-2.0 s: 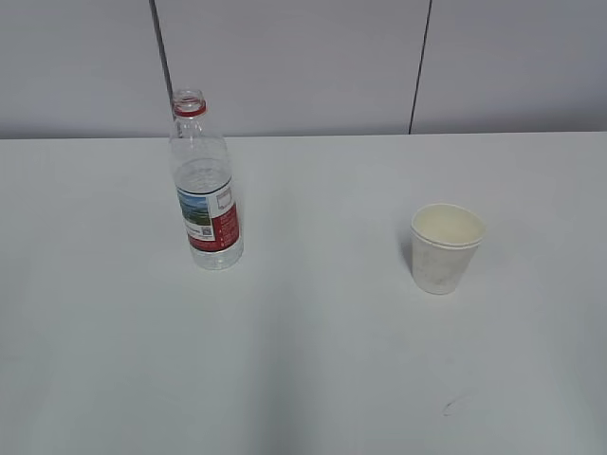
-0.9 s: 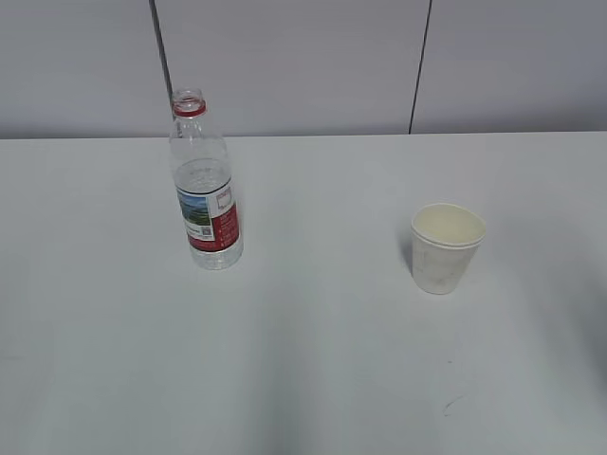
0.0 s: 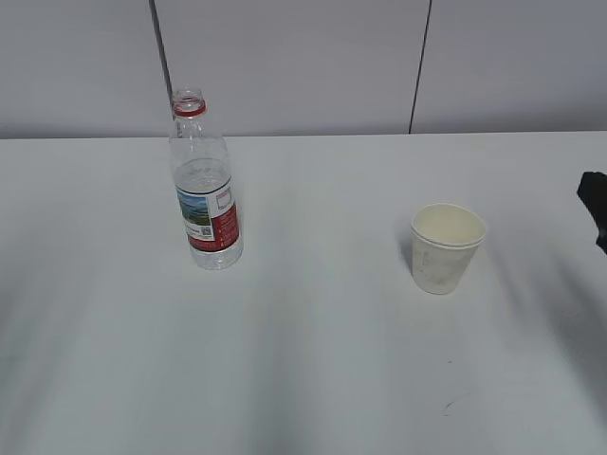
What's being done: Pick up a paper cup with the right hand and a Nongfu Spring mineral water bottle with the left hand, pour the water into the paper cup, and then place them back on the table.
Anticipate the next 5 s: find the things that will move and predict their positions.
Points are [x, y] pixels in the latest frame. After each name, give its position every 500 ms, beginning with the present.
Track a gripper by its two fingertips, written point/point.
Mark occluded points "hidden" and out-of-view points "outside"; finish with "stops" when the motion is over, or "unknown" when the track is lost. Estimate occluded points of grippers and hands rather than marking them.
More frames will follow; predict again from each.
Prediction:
robot's left gripper: outside outside outside/[11, 187] [86, 252]/[109, 260] [110, 251]/[144, 267] [129, 249]/[177, 272] stops
robot's right gripper: [587, 182]/outside [581, 177]/outside [572, 175]/outside [557, 178]/outside [558, 171]/outside [548, 182]/outside [478, 254]/[525, 237] [470, 287]/[515, 271] [467, 282]/[512, 266] [440, 274]/[481, 256] [419, 260]/[455, 239]

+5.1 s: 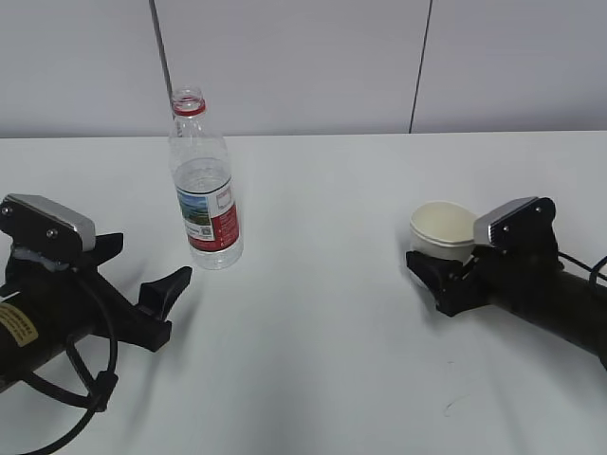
clear water bottle with red label: [205, 185] [205, 185] [205, 185] [205, 185] [203, 183] [198, 179] [190, 177] [186, 165] [179, 162] [170, 162] [164, 163]
white paper cup: [444, 246] [439, 246] [437, 246] [437, 246] [435, 248] [429, 253] [394, 263] [346, 242] [324, 230] [304, 220] [293, 217]
robot's left gripper: [132, 249]/[178, 272] [132, 250]/[178, 273] [155, 240]/[198, 263] [185, 213]/[227, 234] [196, 192]/[237, 207] [205, 195]/[231, 204] [193, 194]/[220, 206] [187, 175]/[213, 193] [179, 164]/[203, 189] [171, 158]/[192, 186] [164, 156]/[182, 186]
robot's right gripper: [412, 260]/[447, 238] [410, 261]/[440, 241] [414, 258]/[436, 243] [414, 258]/[436, 243] [413, 258]/[436, 243] [407, 263]/[428, 247] [368, 281]/[385, 262] [323, 255]/[337, 234] [304, 249]/[315, 228] [284, 239]/[292, 217] [275, 235]/[284, 213]

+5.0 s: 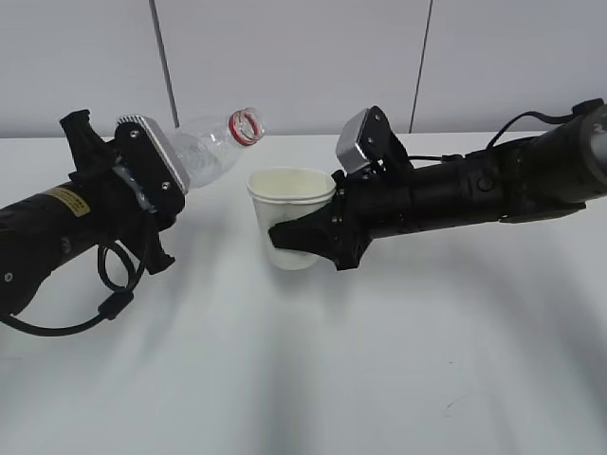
clear water bottle with red label: [163, 163] [159, 159] [159, 154] [159, 148] [159, 145] [159, 142] [159, 138] [159, 136] [157, 132] stops
white paper cup: [292, 217] [293, 222] [293, 224] [293, 224] [292, 225] [291, 227] stops
robot's left gripper: [163, 156]/[181, 186] [150, 140]/[165, 171] [149, 132]/[161, 164] [146, 123]/[157, 155] [145, 119]/[156, 151] [144, 114]/[154, 147] [142, 106]/[152, 139] [147, 101]/[154, 134] [145, 96]/[153, 129] stops
robot's right gripper: [275, 237]/[285, 214] [277, 243]/[286, 220] [277, 243]/[286, 220] [277, 244]/[286, 221] [277, 246]/[285, 223] stops

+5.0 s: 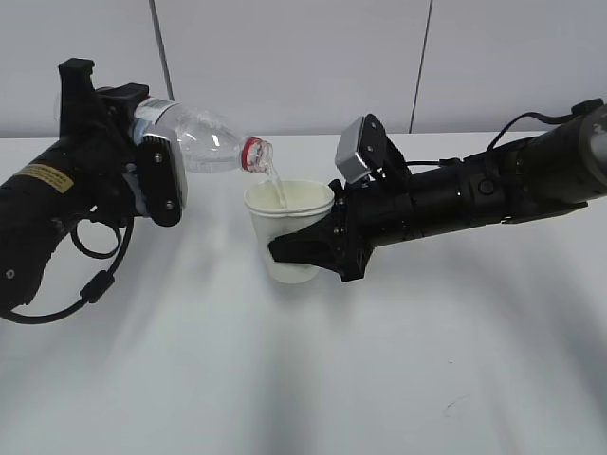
clear water bottle with red label: [157, 131] [156, 130] [155, 129] [152, 127] [138, 124] [118, 118] [123, 128] [126, 143] [128, 142] [130, 144] [137, 160]
white paper cup: [290, 230] [290, 231] [291, 231] [292, 227] [295, 211] [300, 196] [305, 187] [312, 173] [336, 161] [366, 166] [379, 182]
robot's left gripper: [144, 95]/[152, 128] [144, 95]/[152, 128] [140, 95]/[148, 128] [138, 95]/[149, 128] [126, 99]/[147, 130] [105, 110]/[137, 132] [117, 147]/[150, 155] [140, 173]/[171, 176] [139, 164]/[170, 168] [140, 163]/[171, 167] [146, 180]/[176, 185]
robot's right gripper: [275, 250]/[282, 227] [275, 251]/[282, 227] [275, 251]/[283, 227] [276, 249]/[283, 226] [277, 230]/[288, 209] [282, 213]/[295, 194] [283, 201]/[298, 184] [288, 190]/[305, 175] [313, 169]/[334, 155] [352, 172]/[374, 161] [356, 193]/[377, 181]

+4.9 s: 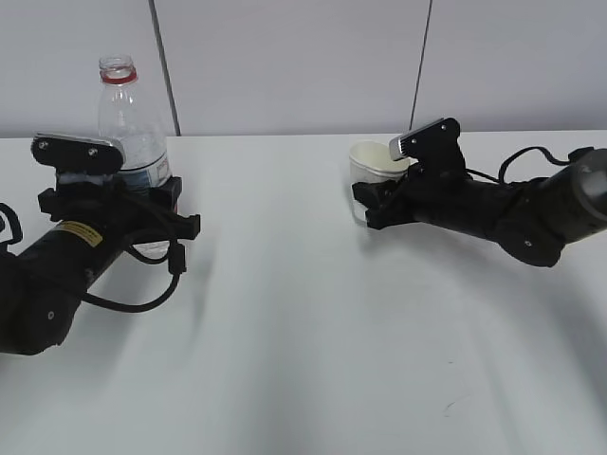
clear water bottle with red label: [137, 160] [137, 161] [149, 160] [161, 158] stops
robot's left gripper: [145, 179]/[176, 184] [146, 179]/[176, 184] [153, 189]/[183, 194] [174, 178]/[201, 182] [170, 171]/[198, 175] [167, 171]/[202, 178] [166, 175]/[203, 184] stops
robot's right gripper: [356, 191]/[376, 180] [357, 199]/[378, 188] [358, 199]/[379, 188] [358, 199]/[378, 187] [358, 198]/[379, 187] [360, 197]/[381, 186] [357, 194]/[383, 182] [354, 194]/[385, 180] [355, 205]/[386, 191] [369, 199]/[402, 187] [380, 203]/[415, 190]

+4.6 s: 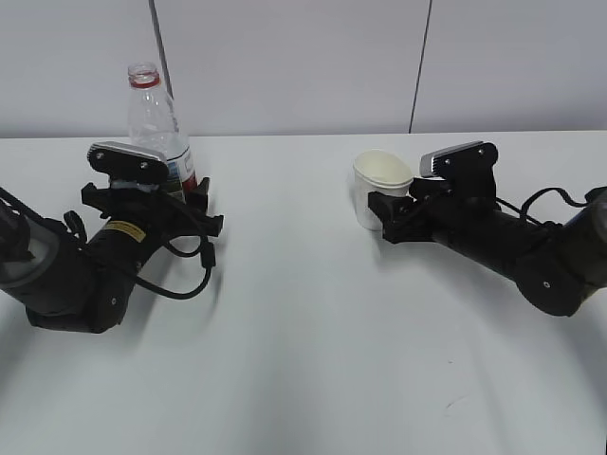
robot's left gripper: [166, 175]/[203, 184] [163, 175]/[201, 184] [158, 171]/[198, 178] [148, 156]/[190, 164] [149, 148]/[192, 155] [139, 114]/[185, 122] [121, 79]/[170, 86] [109, 48]/[161, 54] [77, 12]/[133, 20] [63, 37]/[115, 39] [54, 109]/[96, 108]
robot's right gripper: [371, 201]/[404, 189] [384, 200]/[420, 187] [388, 185]/[425, 172] [388, 185]/[425, 172] [388, 185]/[425, 172] [388, 185]/[425, 172] [388, 185]/[425, 172] [403, 152]/[443, 136] [444, 117]/[492, 100] [523, 141]/[580, 131] [554, 137]/outside

